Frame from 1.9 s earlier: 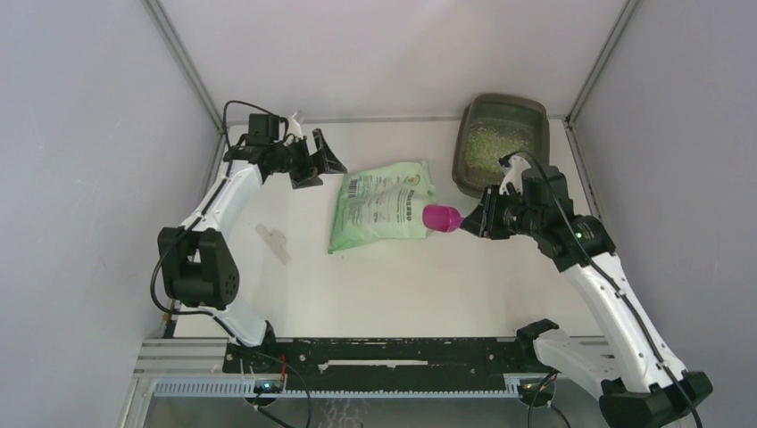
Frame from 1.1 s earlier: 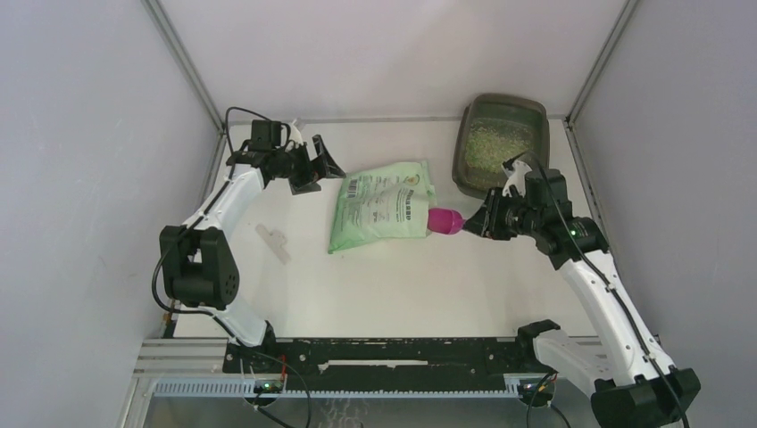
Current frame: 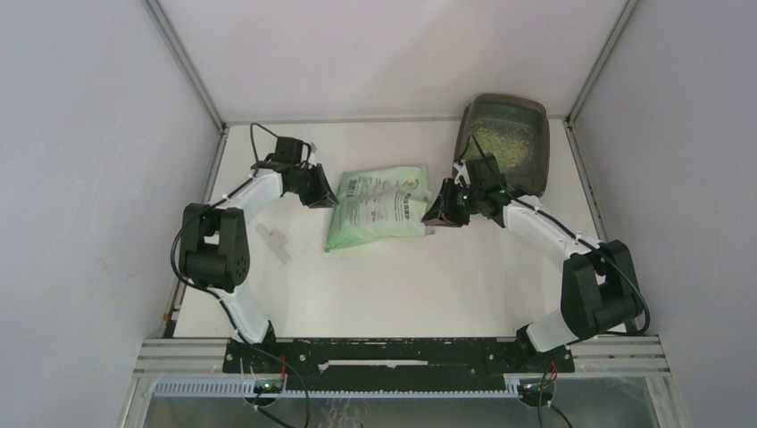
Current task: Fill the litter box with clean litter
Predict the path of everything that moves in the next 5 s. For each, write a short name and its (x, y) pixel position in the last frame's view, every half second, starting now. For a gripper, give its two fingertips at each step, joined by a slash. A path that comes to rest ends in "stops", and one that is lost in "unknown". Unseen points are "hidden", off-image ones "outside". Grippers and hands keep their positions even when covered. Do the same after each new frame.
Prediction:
magenta plastic scoop: (410, 219) (407, 218) (395, 218) (388, 216) (378, 217) (377, 220) (393, 227) (415, 241) (432, 249) (438, 255) (440, 256)
robot's left gripper: (334, 204)/(338, 203) (329, 211)/(332, 210) (326, 221)/(330, 220) (328, 221)/(332, 220) (330, 220)/(334, 220) (330, 220)/(335, 219) (334, 213)/(340, 212) (327, 201)/(354, 193) (328, 192)/(355, 183) stops
robot's right gripper: (424, 221)/(430, 223) (421, 220)/(427, 222) (408, 223)/(412, 225) (398, 222)/(402, 224) (382, 230)/(385, 232) (382, 227)/(384, 229) (405, 237)/(406, 239) (427, 247)/(429, 249) (446, 261)/(447, 263) (450, 271)/(451, 274) (446, 268)/(446, 271)

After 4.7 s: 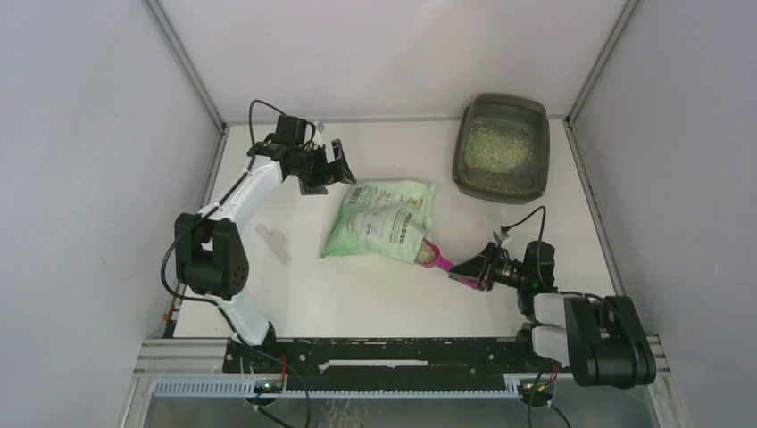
magenta plastic scoop: (438, 258) (443, 255) (448, 252) (453, 255) (456, 260) (463, 258) (469, 256) (469, 254) (476, 249) (497, 232) (514, 221)
robot's right gripper: (447, 269)/(448, 272) (450, 263)/(450, 267) (461, 266)/(461, 268) (467, 275)/(467, 278) (473, 277)/(473, 280) (479, 276)/(478, 279) (487, 271)/(485, 275) (486, 273)/(484, 277) (492, 268)/(491, 271) (520, 246)/(518, 249) (531, 238)/(530, 242)

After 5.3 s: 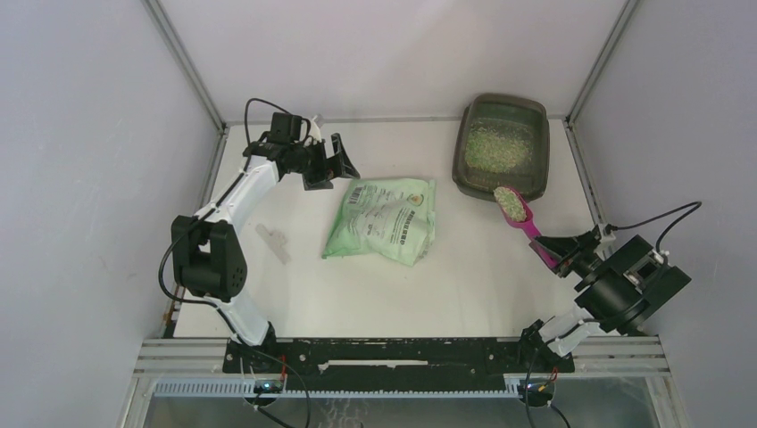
robot's left gripper: (334, 185)/(359, 176) (334, 187)/(358, 178) (339, 185)/(364, 176) (371, 169)/(397, 164) (381, 174)/(406, 171) (381, 179)/(407, 176) (380, 189)/(407, 189) (376, 191)/(403, 192) (375, 194)/(402, 195) (375, 195)/(401, 196) (374, 200)/(400, 202)

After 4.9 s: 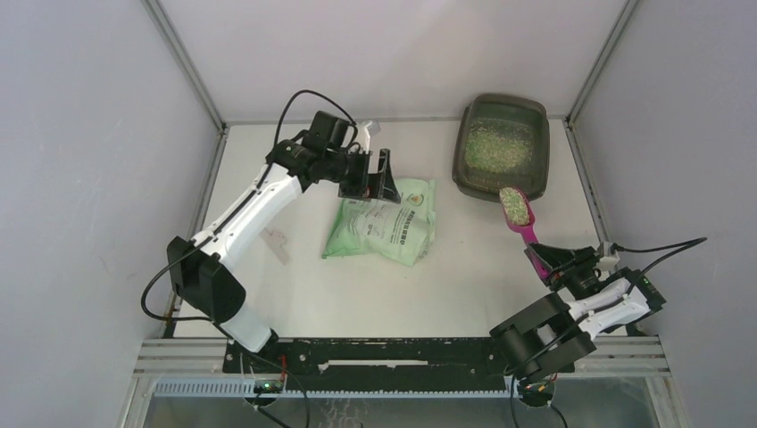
magenta plastic scoop: (522, 221) (515, 223) (518, 215) (521, 208) (523, 205) (530, 206) (537, 207) stops
robot's left gripper: (373, 199)/(400, 201) (374, 204)/(400, 207) (378, 207)/(404, 209) (414, 176)/(440, 177) (453, 159)/(467, 158) (478, 135)/(495, 135) (485, 142)/(505, 147) (478, 153)/(497, 157) (474, 159)/(492, 161) (471, 163)/(490, 166) (465, 171)/(483, 174)
robot's right gripper: (530, 242)/(528, 247) (513, 250)/(511, 254) (524, 238)/(522, 243) (537, 226)/(535, 231) (540, 223)/(537, 228) (550, 223)/(547, 228) stops

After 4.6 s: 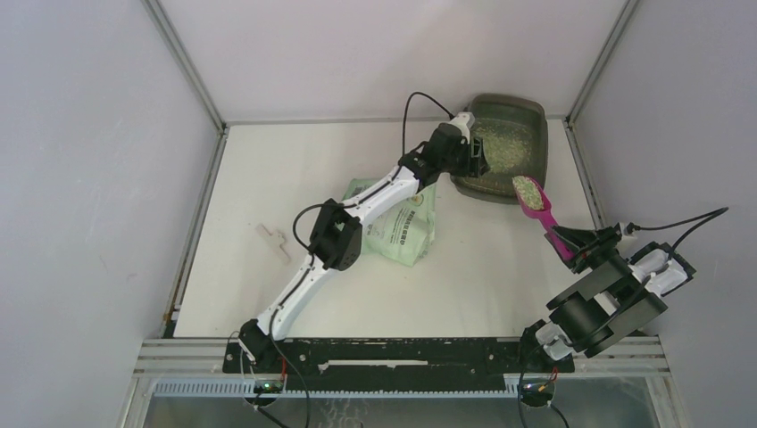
magenta plastic scoop: (537, 208) (538, 209) (538, 209) (538, 209) (538, 209) (537, 210) (536, 210) (536, 210) (536, 210) (532, 205) (526, 197)
dark grey litter box: (500, 149) (499, 150) (498, 150) (497, 150) (496, 151) (492, 155) (489, 158) (485, 173) (481, 198) (481, 206) (482, 208)
robot's left gripper: (470, 166)/(488, 168) (465, 174)/(482, 177) (461, 192)/(478, 197) (471, 182)/(492, 189) (472, 161)/(491, 164) (471, 169)/(487, 170) (465, 181)/(481, 185) (464, 203)/(479, 210) (475, 242)/(489, 251) (480, 256)/(495, 269) (460, 243)/(474, 255)
robot's right gripper: (551, 226)/(548, 231) (551, 227)/(548, 232) (552, 227)/(548, 232) (552, 227)/(548, 232) (551, 228)/(547, 233) (550, 228)/(547, 233) (549, 229)/(546, 234) (551, 229)/(548, 234) (551, 229)/(548, 234) (537, 226)/(534, 231) (537, 220)/(534, 224)

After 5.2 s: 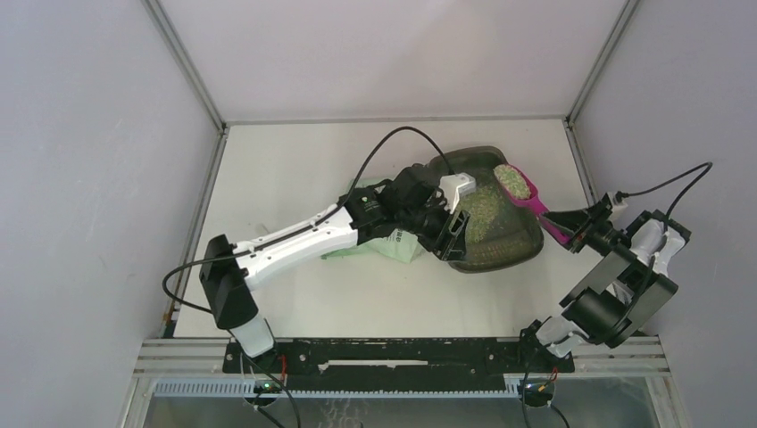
magenta plastic scoop: (524, 195) (515, 189) (505, 183) (510, 181) (521, 174) (526, 170) (515, 173) (512, 189) (513, 211) (509, 234) (506, 243)
robot's left gripper: (454, 246)/(468, 259) (437, 242)/(451, 255) (436, 233)/(451, 244) (449, 224)/(464, 235) (458, 228)/(473, 239) (484, 253)/(499, 265) (505, 309)/(520, 328) (456, 244)/(474, 256) (455, 239)/(471, 250) stops
robot's right gripper: (540, 214)/(538, 218) (527, 199)/(525, 203) (526, 198)/(524, 203) (530, 194)/(529, 199) (546, 191)/(545, 194) (546, 189)/(545, 192) (534, 190)/(533, 194) (528, 197)/(527, 201) (530, 220)/(527, 225) (525, 242)/(520, 247) (521, 254)/(515, 260)

